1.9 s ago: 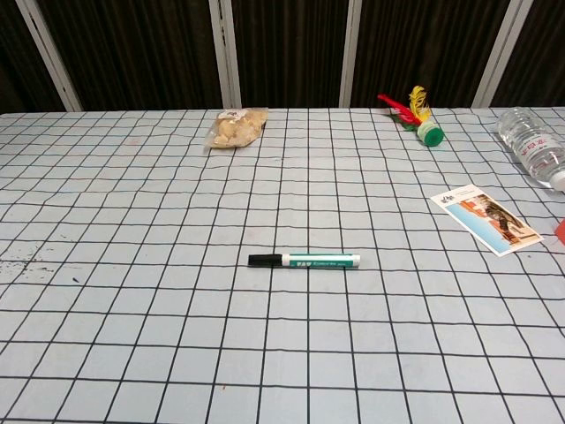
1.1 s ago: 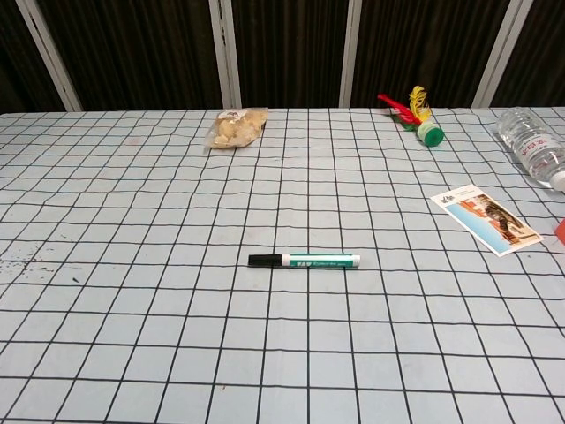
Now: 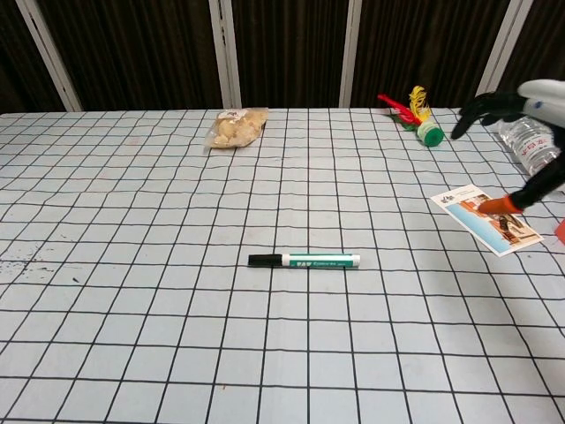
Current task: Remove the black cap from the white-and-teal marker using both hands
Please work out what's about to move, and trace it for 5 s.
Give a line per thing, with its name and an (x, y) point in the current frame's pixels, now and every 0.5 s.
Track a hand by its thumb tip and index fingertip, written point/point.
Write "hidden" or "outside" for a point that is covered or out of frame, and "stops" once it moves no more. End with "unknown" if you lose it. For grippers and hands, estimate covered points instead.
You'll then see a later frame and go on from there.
right robot hand: (479, 208)/(453, 137) (380, 247)/(362, 189) (353, 268)/(338, 220) (336, 265)/(328, 235) (331, 268)/(323, 243) (330, 269)/(322, 244) (326, 269)/(318, 246) (321, 270)/(312, 248) (317, 266)/(307, 249) (316, 268)/(305, 246) (317, 271)/(303, 246)

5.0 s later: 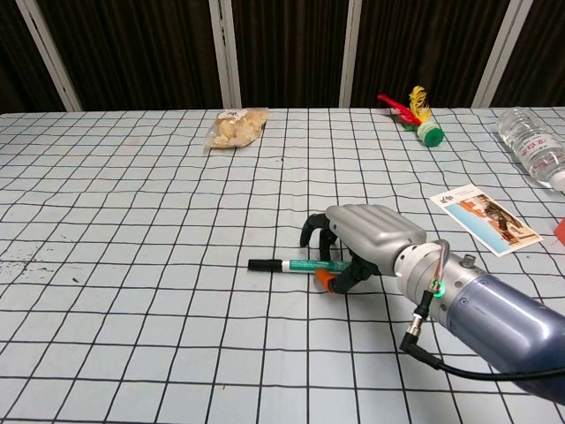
white-and-teal marker: (314, 267) (314, 267) (314, 268) (313, 272) (314, 261) (328, 191) (357, 103) (372, 46) (330, 18) (278, 18) (243, 15)
black marker cap: (265, 265) (265, 265) (265, 266) (263, 269) (264, 258) (274, 184) (294, 99) (299, 48) (256, 19) (202, 20) (167, 14)
left robot hand: outside outside outside outside outside outside outside outside (36, 37)/(35, 0) (53, 3)/(54, 0) (55, 15)/(59, 0)
right robot hand: (317, 271)/(303, 246) (316, 274)/(302, 249) (314, 274)/(301, 252) (313, 275)/(305, 262) (315, 264)/(308, 252) (330, 195)/(322, 181) (360, 108)/(349, 93) (371, 47)/(359, 32) (330, 18)/(321, 3) (278, 17)/(270, 2) (241, 14)/(236, 1)

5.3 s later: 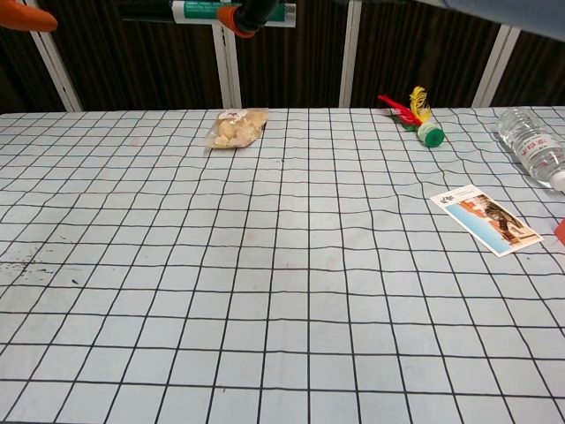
white-and-teal marker: (222, 13) (208, 1) (252, 0) (252, 0) (221, 1) (252, 0) (252, 0) (252, 0) (252, 0) (252, 0) hidden
black marker cap: (147, 11) (131, 0) hidden hidden hidden hidden hidden hidden hidden hidden hidden
left robot hand: (56, 23)/(62, 0) (75, 14)/(79, 0) (110, 2)/(110, 0) (114, 0)/(117, 0) (114, 0)/(119, 0) (113, 0)/(119, 0) (115, 0)/(120, 0) outside outside (111, 0)/(118, 0) outside
right robot hand: (219, 12)/(215, 0) (206, 0)/(203, 0) (196, 0)/(192, 0) (203, 0)/(200, 0) (209, 0)/(206, 0) (211, 0)/(207, 0) (210, 0)/(207, 0) (212, 0)/(208, 0) (210, 0)/(207, 0) (211, 0)/(207, 0) outside

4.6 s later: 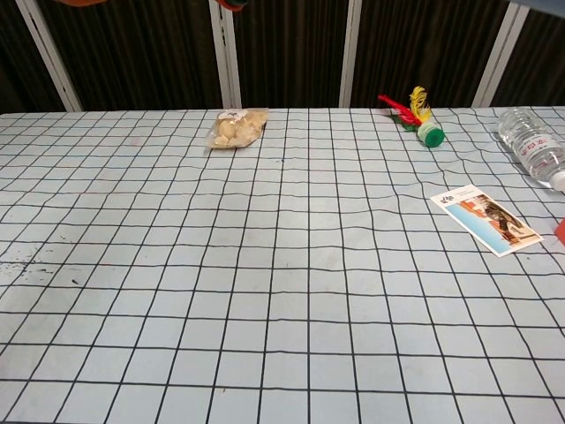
left robot hand: (112, 0)/(118, 0) outside (112, 0)/(118, 0) (113, 0)/(119, 0) (116, 0)/(122, 0) (120, 0)/(124, 0) (119, 0)/(124, 0) outside (101, 0)/(106, 0) outside outside
right robot hand: (210, 0)/(207, 0) outside outside outside outside outside outside outside outside outside (319, 21)/(313, 12)

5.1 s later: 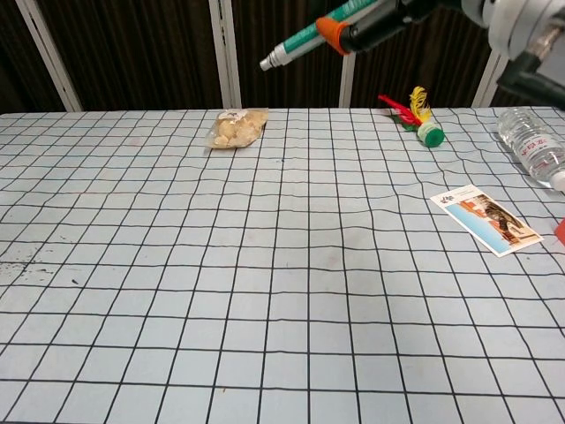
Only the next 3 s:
white-and-teal marker: (325, 29) (343, 115) (348, 177) (343, 196) (338, 209) (341, 243) (335, 269)
black marker cap: hidden (34, 140) (84, 189) hidden (75, 230) stops
left robot hand: outside (21, 150)/(23, 132) (59, 179)/(64, 160) (92, 215)/(105, 169) (81, 202)/(93, 134) (42, 174)/(48, 94) (6, 162)/(10, 66)
right robot hand: (319, 21)/(313, 12) (335, 110)/(332, 105) (340, 174)/(337, 171) (335, 192)/(333, 189) (331, 206)/(330, 202) (344, 235)/(343, 215) (377, 231)/(368, 156)

